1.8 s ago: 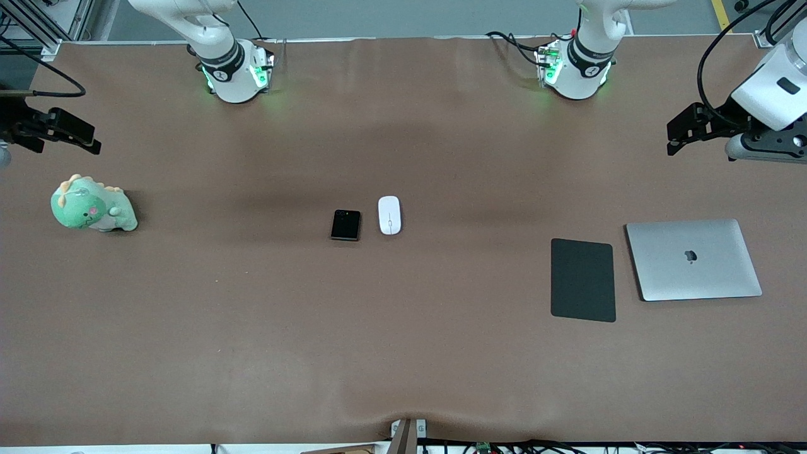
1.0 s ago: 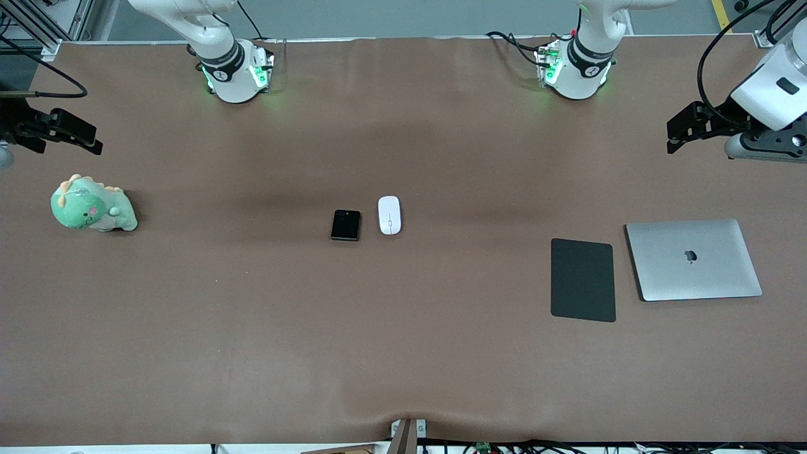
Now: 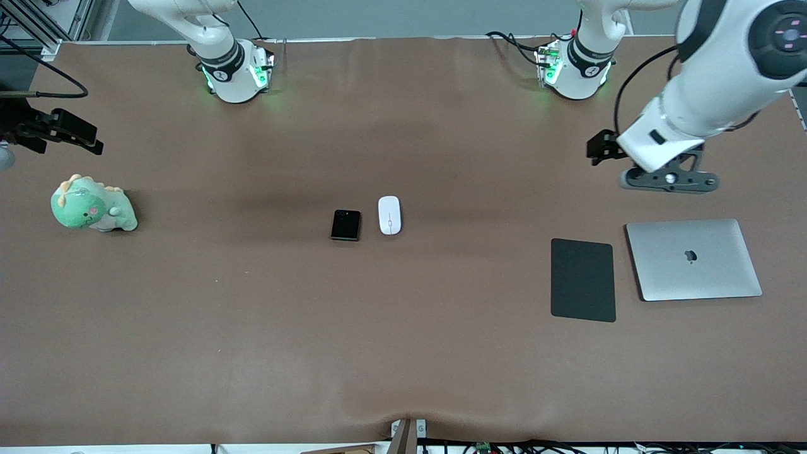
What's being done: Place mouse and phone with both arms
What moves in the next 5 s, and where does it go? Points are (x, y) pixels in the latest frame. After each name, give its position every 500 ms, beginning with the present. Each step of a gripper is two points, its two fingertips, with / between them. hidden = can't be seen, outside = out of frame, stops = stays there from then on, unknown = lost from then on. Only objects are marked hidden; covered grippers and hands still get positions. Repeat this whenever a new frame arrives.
robot's left gripper: (595, 162)/(644, 165) (527, 168)/(572, 168) (452, 173)/(492, 171) (410, 189)/(447, 185) (384, 200)/(418, 196) (376, 209)/(409, 204) (371, 214)/(403, 209) (372, 214)/(403, 210) (375, 215)/(403, 211) (377, 218)/(398, 215) (391, 215)/(413, 210)
robot's right gripper: (47, 148)/(100, 150) (47, 148)/(100, 150) (47, 148)/(100, 150) (47, 149)/(100, 150) (48, 149)/(100, 150) (48, 149)/(100, 150) (48, 149)/(100, 150) (58, 155)/(108, 156) (85, 180)/(131, 181) (105, 178)/(151, 176) (172, 183)/(216, 176)

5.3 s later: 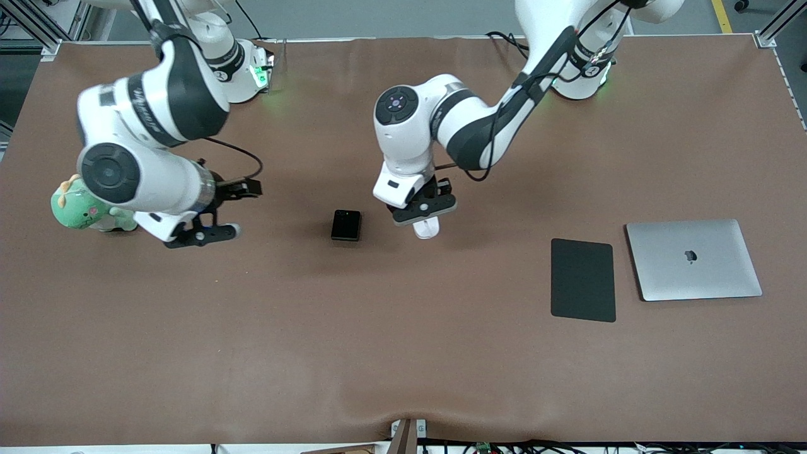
white computer mouse: (425, 219) (483, 226) (537, 240) (574, 253) (593, 264) (595, 272) (584, 277) stops
small black phone: (345, 224) (345, 224) (345, 224) (345, 224) (345, 224) (345, 224) (345, 224) (345, 224) (310, 227) (268, 227) (223, 227)
robot's left gripper: (412, 218)/(435, 211) (469, 221)/(494, 214) (520, 234)/(547, 228) (558, 241)/(585, 238) (585, 246)/(612, 246) (577, 266)/(602, 267) (570, 272)/(593, 273) (574, 277)/(596, 278) (574, 277)/(596, 278) (572, 281)/(596, 282) (576, 282)/(611, 284)
robot's right gripper: (214, 199)/(255, 193) (284, 211)/(321, 205) (307, 228)/(342, 223) (321, 230)/(353, 230) (324, 227)/(356, 229) (331, 224)/(363, 226) (331, 224)/(362, 226) (332, 224)/(357, 226) (299, 223)/(325, 226) (254, 231)/(281, 233) (208, 229)/(234, 231)

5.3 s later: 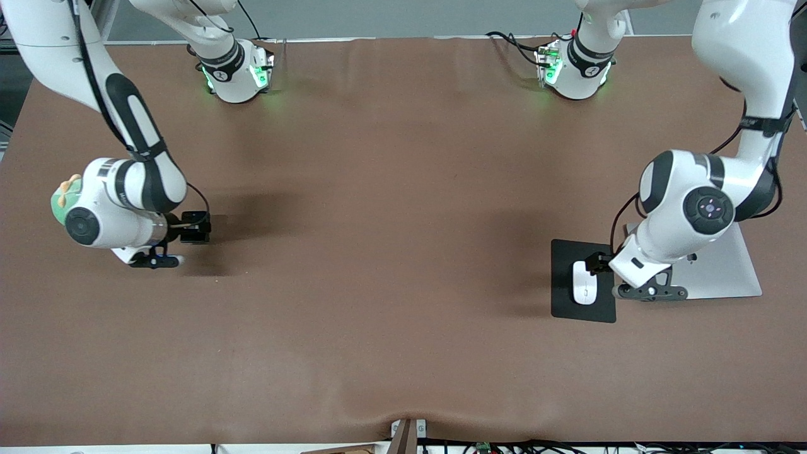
robot's left gripper: (594, 272)/(633, 274) (618, 243)/(663, 242) (650, 191)/(701, 191) (679, 153)/(734, 158) (692, 141)/(748, 145) (685, 140)/(740, 144) stops
robot's right gripper: (182, 227)/(207, 227) (173, 224)/(197, 223) (171, 223)/(199, 222) (148, 242)/(181, 239) (112, 262)/(152, 256) (60, 278)/(110, 270) (28, 233)/(88, 221) (14, 171)/(73, 165) (20, 140)/(77, 136) (22, 146)/(79, 141) (27, 153)/(83, 148)

